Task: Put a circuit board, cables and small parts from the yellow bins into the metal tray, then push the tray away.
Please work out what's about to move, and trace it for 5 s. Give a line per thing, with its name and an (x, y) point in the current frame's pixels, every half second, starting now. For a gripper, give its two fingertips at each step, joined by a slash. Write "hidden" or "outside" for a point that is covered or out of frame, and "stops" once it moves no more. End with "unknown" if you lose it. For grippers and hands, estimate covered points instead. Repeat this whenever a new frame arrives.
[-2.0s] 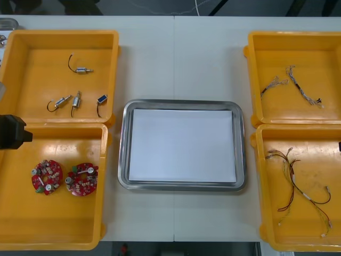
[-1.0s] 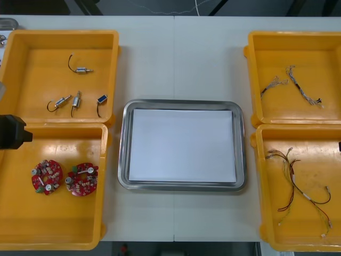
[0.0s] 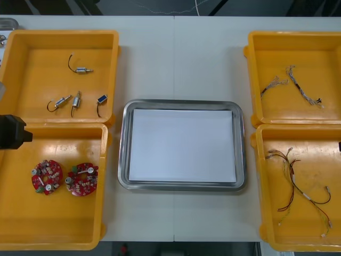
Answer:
robot's left gripper: (29, 139)/(8, 140) (29, 139)/(8, 140) (29, 139)/(8, 140) (29, 139)/(8, 140) (29, 139)/(8, 140) (33, 144)/(13, 145) (35, 157)/(17, 152) (39, 167)/(23, 158) (50, 180)/(37, 171) (58, 190)/(45, 181) (60, 194)/(47, 184)
robot's right gripper: (340, 148)/outside (340, 148)/outside (340, 148)/outside (340, 148)/outside (339, 147)/outside (338, 148)/outside outside (340, 182)/outside (319, 195)/(334, 187) (307, 199)/(321, 189) (305, 204)/(318, 194)

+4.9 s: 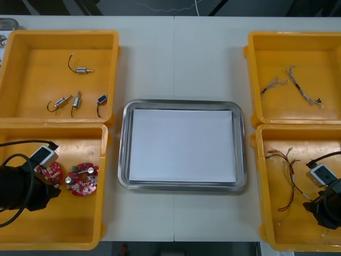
red round circuit board: (47, 177) (47, 177) (41, 175) (35, 174) (45, 161) (58, 146) (100, 141) hidden hidden hidden hidden
red, black and yellow cable: (308, 197) (308, 197) (309, 195) (310, 193) (322, 178) (336, 161) (339, 149) (337, 138) (337, 135) (335, 138) (334, 138)
robot's left gripper: (59, 192)/(47, 182) (61, 195)/(49, 185) (57, 191)/(53, 189) (45, 192)/(41, 189) (40, 178)/(36, 175) (62, 162)/(57, 159) (108, 157)/(103, 153) (147, 156)/(142, 155) (162, 160)/(156, 159) (165, 164)/(159, 162) (171, 167)/(154, 162)
robot's right gripper: (304, 204)/(317, 194) (305, 206)/(318, 196) (306, 203)/(311, 199) (308, 197)/(309, 197) (328, 185)/(328, 185) outside outside outside outside outside outside

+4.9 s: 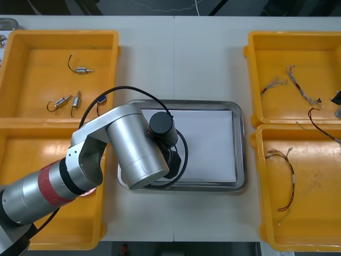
red, black and yellow cable: (335, 138) (334, 138) (334, 138) (303, 137) (271, 134) (241, 134) (216, 135) (211, 144) (206, 152) (204, 157) (204, 158)
robot's left gripper: (168, 167)/(156, 163) (172, 166)/(155, 161) (155, 148)/(136, 145) (111, 120)/(92, 120) (74, 105)/(55, 103) (64, 97)/(48, 92) (60, 95)/(44, 90) (62, 97)/(49, 90) (65, 102)/(52, 94) (66, 105)/(54, 97) (67, 104)/(54, 97)
robot's right gripper: outside outside outside (316, 148)/(317, 147) (271, 139)/(271, 139) (227, 130)/(227, 130) (213, 139)/(213, 139) (208, 149)/(208, 148) (207, 155)/(207, 155) (208, 160)/(208, 160) (209, 164)/(209, 163)

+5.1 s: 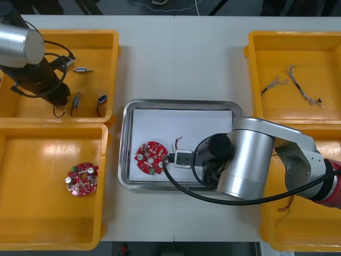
small silver solenoid with black wire: (60, 105) (59, 103) (59, 99) (62, 93) (66, 87) (99, 83) (119, 96) (138, 113) (147, 120) (149, 121) (150, 122)
robot's left gripper: (66, 104)/(55, 97) (63, 102)/(60, 100) (63, 97)/(60, 95) (62, 87)/(58, 85) (69, 84)/(64, 82) (98, 79)/(93, 78) (121, 90)/(116, 89) (137, 112)/(132, 111) (151, 118)/(147, 118) stops
robot's right gripper: (209, 167)/(209, 161) (209, 173)/(210, 156) (208, 174)/(210, 156) (211, 161)/(215, 142) (223, 115)/(234, 97) (268, 86)/(284, 72) (300, 77)/(319, 69) (303, 87)/(320, 81) (302, 83)/(318, 78) (300, 81)/(314, 74) (300, 86)/(313, 79)

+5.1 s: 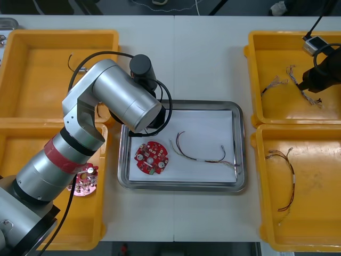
grey and black wire bundle: (302, 89) (302, 89) (302, 89) (302, 88) (302, 88) (307, 80) (316, 65) (303, 53) (251, 78) (214, 102) (202, 115)
robot's left gripper: (151, 120)/(144, 119) (155, 120)/(138, 119) (146, 118)/(128, 117) (124, 101)/(105, 101) (100, 96)/(83, 94) (93, 93)/(76, 90) (86, 95)/(70, 93) (86, 100)/(70, 98) (85, 103)/(69, 101) (86, 106)/(71, 104) (81, 104)/(77, 104)
robot's right gripper: (299, 89)/(312, 82) (298, 91)/(311, 85) (295, 92)/(308, 86) (294, 96)/(307, 90) (299, 94)/(300, 94) (307, 82)/(307, 82) (320, 72)/(321, 72) (310, 59)/(310, 58) (256, 84)/(256, 84) (218, 105)/(218, 104) (205, 120)/(205, 119)

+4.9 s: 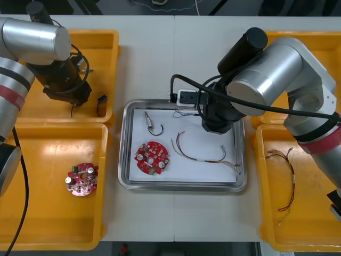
grey and black wire bundle: (202, 114) (203, 118) (204, 121) stops
small silver solenoid with black wire: (76, 103) (74, 96) (72, 89) (80, 86) (102, 88) (125, 90) (156, 107) (170, 118) (170, 121) stops
robot's left gripper: (81, 105)/(77, 104) (79, 99)/(75, 98) (74, 86)/(69, 84) (85, 77)/(80, 76) (105, 76)/(100, 75) (125, 86)/(120, 86) (159, 102)/(154, 101) (172, 115)/(167, 116) (172, 119)/(167, 119) (177, 119)/(160, 120) (176, 109)/(158, 111)
robot's right gripper: (205, 116)/(205, 116) (204, 125)/(204, 124) (210, 137)/(211, 121) (210, 135)/(211, 119) (226, 125)/(228, 107) (244, 98)/(255, 82) (268, 109)/(286, 102) (309, 118)/(330, 117) (329, 137)/outside (331, 152)/outside (329, 153)/outside

